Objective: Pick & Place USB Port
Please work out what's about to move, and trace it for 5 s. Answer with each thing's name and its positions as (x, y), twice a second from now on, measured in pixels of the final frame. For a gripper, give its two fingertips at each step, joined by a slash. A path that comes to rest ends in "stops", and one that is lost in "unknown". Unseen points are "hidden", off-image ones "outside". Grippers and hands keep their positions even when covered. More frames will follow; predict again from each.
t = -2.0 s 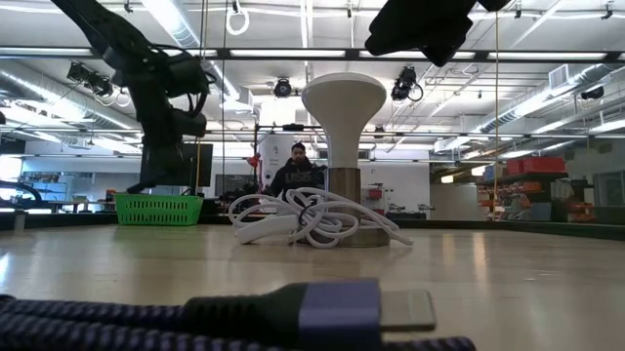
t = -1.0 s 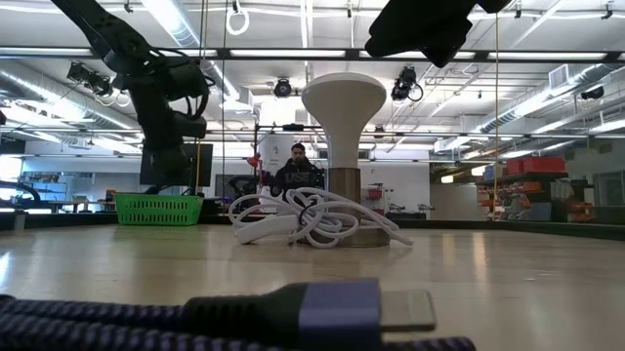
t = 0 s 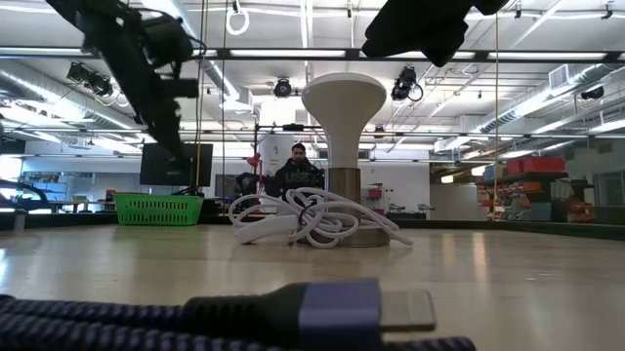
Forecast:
robot's left gripper: (181, 156)/(184, 158) (186, 103)/(182, 86) (132, 79)/(119, 53) (8, 66)/outside outside outside outside outside outside (44, 58)/(40, 57) outside
robot's right gripper: (371, 42)/(369, 54) (369, 43)/(367, 55) (370, 43)/(367, 55) (369, 43)/(367, 55) (368, 41)/(366, 53) (366, 37)/(364, 49) (360, 40)/(358, 51) (361, 42)/(359, 52) (361, 42)/(359, 53) (373, 60)/(370, 69) (358, 73)/(360, 76)

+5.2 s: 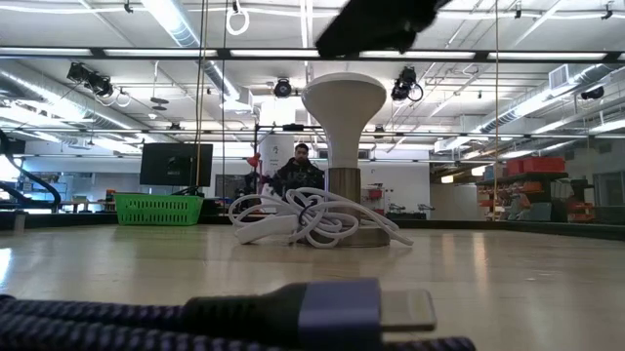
black coiled cable: hidden hidden hidden hidden (292, 3) hidden (318, 4) (347, 9) (451, 11) hidden hidden
robot's right gripper: (326, 52)/(328, 56) outside outside outside outside outside outside outside outside outside outside

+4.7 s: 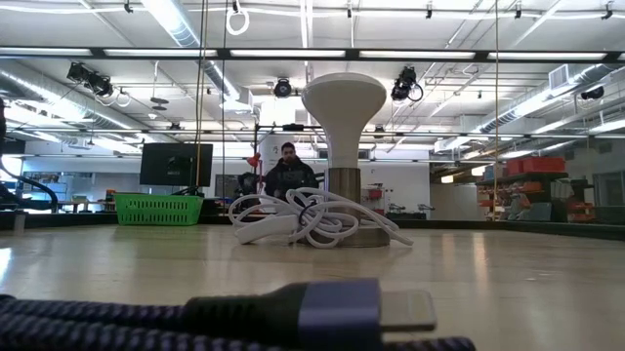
robot's left gripper: outside outside outside outside outside outside outside outside outside (270, 13)/(268, 3) (162, 64)/(148, 42)
robot's right gripper: outside outside outside outside outside outside outside outside outside outside (455, 59)/(452, 65)

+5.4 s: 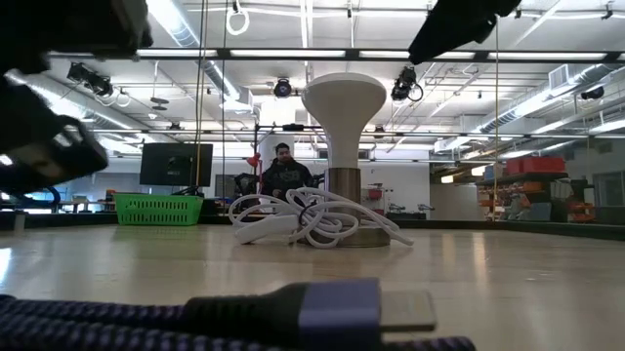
purple braided USB cable: (195, 324) (190, 325) (186, 294) (215, 220) (264, 98) (322, 34) (324, 41) (326, 47) (328, 51) (333, 49) (395, 18)
robot's left gripper: outside outside outside (80, 205)/(80, 205) (182, 80)/(182, 80) (253, 23)/(253, 23) (265, 33)/(265, 33) (263, 38)/(263, 38) (263, 34)/(263, 34) (265, 34)/(264, 33) outside
robot's right gripper: (414, 52)/(415, 59) (401, 56)/(403, 61) (402, 57)/(404, 62) (406, 61)/(407, 65) (407, 54)/(404, 59) (389, 0)/(382, 15) (360, 24)/(354, 46) (356, 34)/(348, 55) (351, 73)/(347, 82) (353, 76)/(352, 77) (408, 78)/(407, 80)

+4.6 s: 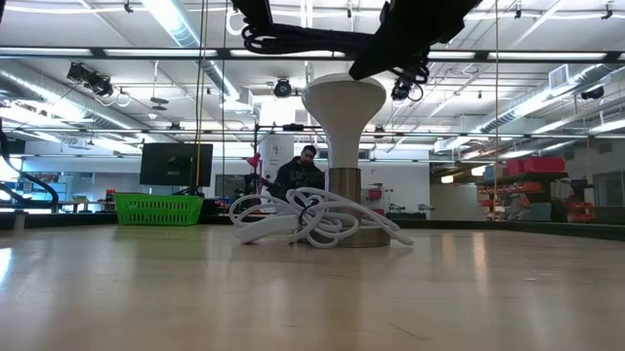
purple braided USB cable: (334, 49) (410, 10) hidden hidden hidden hidden hidden hidden hidden hidden hidden
robot's left gripper: (266, 34)/(264, 33) outside outside outside outside outside outside outside outside outside (385, 5)/(385, 4)
robot's right gripper: (356, 72)/(356, 73) (428, 57)/(427, 59) outside outside outside outside outside outside outside (514, 14)/(515, 16) (517, 70)/(517, 70)

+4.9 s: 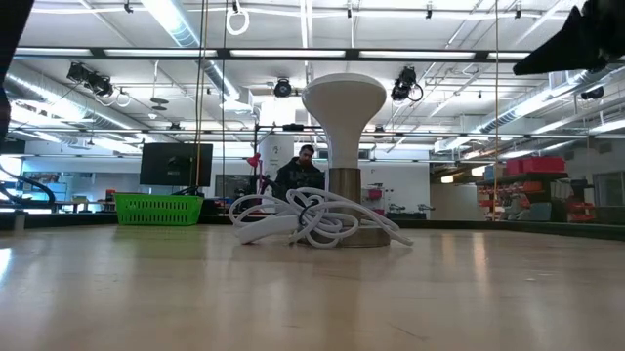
robot's left gripper: outside (349, 13)/(349, 12) (261, 32)/(261, 31) (213, 57)/(213, 57) (189, 92)/(189, 91) (186, 109)/(186, 108) (186, 111)/(186, 110) (186, 109)/(186, 109) (176, 65)/(175, 63) (163, 35)/(162, 34) (167, 45)/(167, 44)
robot's right gripper: (516, 68)/(516, 68) (516, 54)/(516, 54) (501, 54)/(501, 54) (477, 67)/(477, 67) (462, 102)/(462, 103) (461, 125)/(461, 126) (461, 129)/(461, 130) (462, 126)/(462, 126) (480, 72)/(479, 73) (499, 42)/(498, 43) (497, 45)/(496, 46)

